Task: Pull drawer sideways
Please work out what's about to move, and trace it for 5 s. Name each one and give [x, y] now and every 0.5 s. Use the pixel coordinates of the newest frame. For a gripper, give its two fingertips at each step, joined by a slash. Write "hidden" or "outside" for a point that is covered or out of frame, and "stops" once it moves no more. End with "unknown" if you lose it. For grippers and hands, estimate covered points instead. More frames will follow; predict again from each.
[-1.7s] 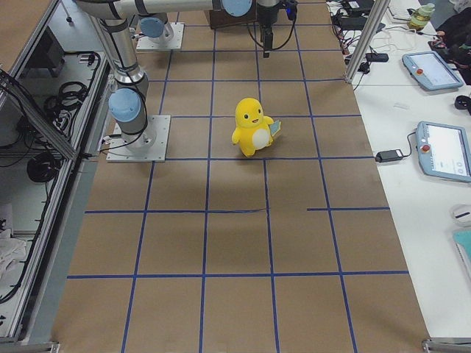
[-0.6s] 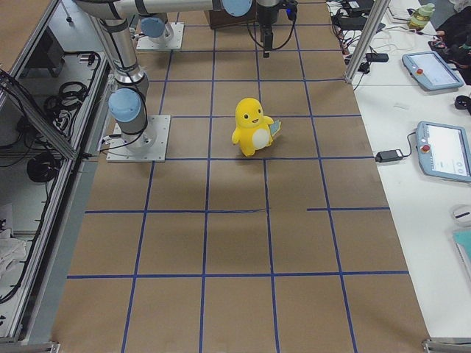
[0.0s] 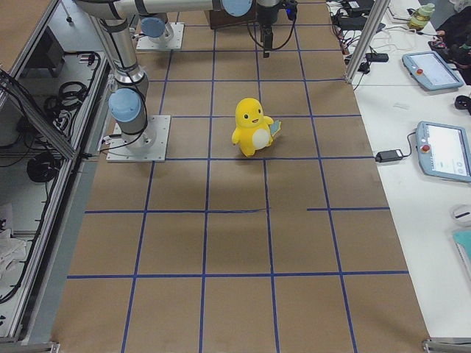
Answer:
robot's left gripper: outside outside outside outside outside outside/[250, 8] outside/[252, 14] outside/[253, 14] outside/[254, 12] outside/[253, 6] outside/[251, 7]

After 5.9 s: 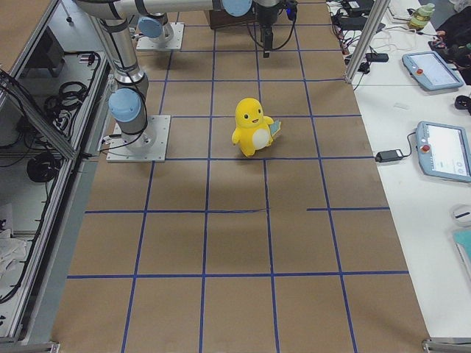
robot's left gripper: outside/[248, 8] outside/[246, 8] outside/[245, 7] outside/[244, 6] outside/[243, 5] outside/[243, 4] outside/[243, 4] outside/[242, 2] stops

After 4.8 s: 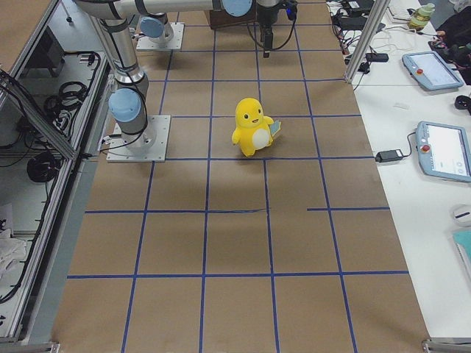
robot's left gripper: outside outside outside/[242, 1] outside/[243, 3] [244, 2]/[245, 5] [245, 5]/[245, 7] [246, 6]/[246, 9] [247, 8]/[247, 11] [248, 11]/[249, 14] [249, 13]/[249, 15] [249, 10]/[250, 18]

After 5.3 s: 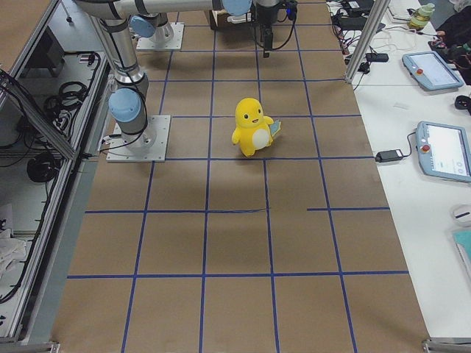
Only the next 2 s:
robot's left gripper: [250, 3]/[253, 19] outside/[257, 12] outside/[260, 4] outside outside

